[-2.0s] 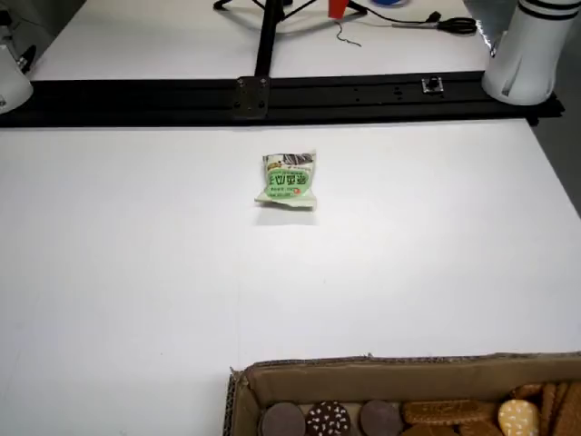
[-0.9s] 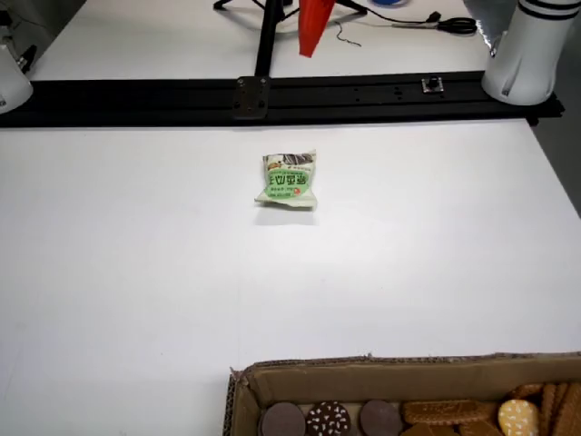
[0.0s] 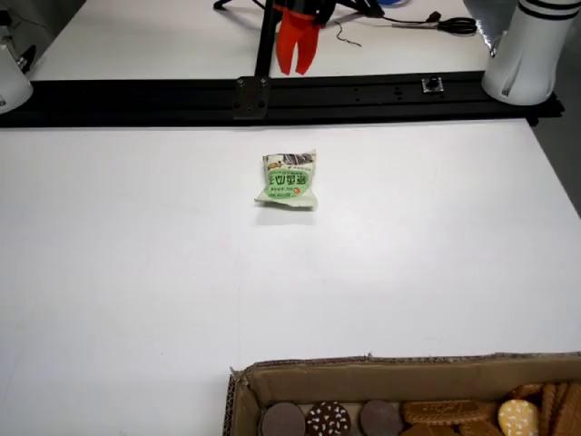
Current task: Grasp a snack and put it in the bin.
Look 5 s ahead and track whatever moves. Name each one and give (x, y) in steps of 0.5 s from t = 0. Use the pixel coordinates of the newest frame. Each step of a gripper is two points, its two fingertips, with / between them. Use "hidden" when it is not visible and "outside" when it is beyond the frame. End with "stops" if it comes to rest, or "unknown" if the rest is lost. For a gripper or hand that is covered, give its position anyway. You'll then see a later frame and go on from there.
green snack packet: (288, 181) (288, 181) (288, 181) (288, 181) (288, 181) (288, 181) (288, 181) (287, 181) (285, 180) (281, 178) (275, 175)
red robot gripper: (285, 74)/(300, 74) (277, 72)/(304, 73) (269, 71)/(308, 72) (266, 80)/(313, 81) (264, 96)/(315, 98) (265, 124)/(320, 130) (260, 152)/(314, 160) (262, 170)/(314, 177) (264, 181)/(314, 187) (260, 180)/(306, 188) (257, 175)/(297, 184)

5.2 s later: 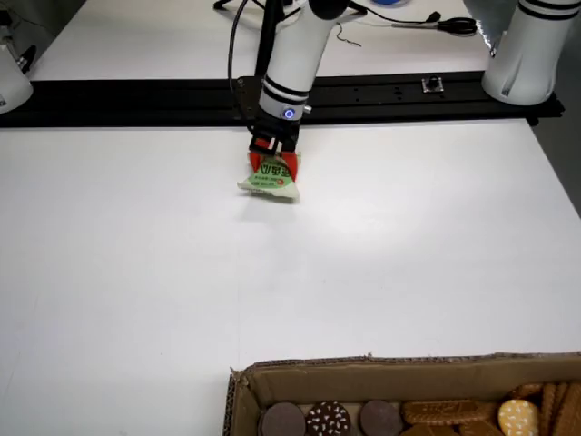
green snack packet: (271, 173) (260, 154) (248, 134) (227, 127) (226, 174) (269, 278) (312, 382) (320, 413) (320, 426) (320, 434) (320, 434)
red robot gripper: (255, 173)/(293, 181) (244, 149)/(283, 158) (233, 126)/(273, 135) (212, 112)/(259, 126) (211, 162)/(263, 172) (263, 281)/(312, 282) (315, 400)/(361, 391) (323, 401)/(359, 394) (321, 373)/(344, 370) (305, 329)/(317, 330) (234, 223)/(243, 224)

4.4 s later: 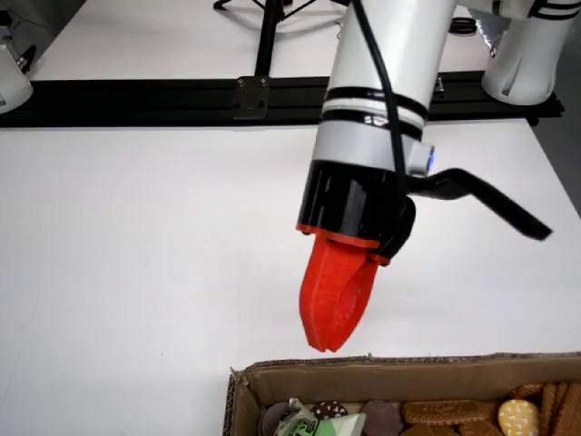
red robot gripper: (319, 351)/(332, 351) (249, 245)/(258, 245) (195, 145)/(200, 146) (217, 71)/(221, 72) (261, 16)/(266, 16) (256, 10)/(260, 11) (251, 5)/(255, 5) outside outside outside outside

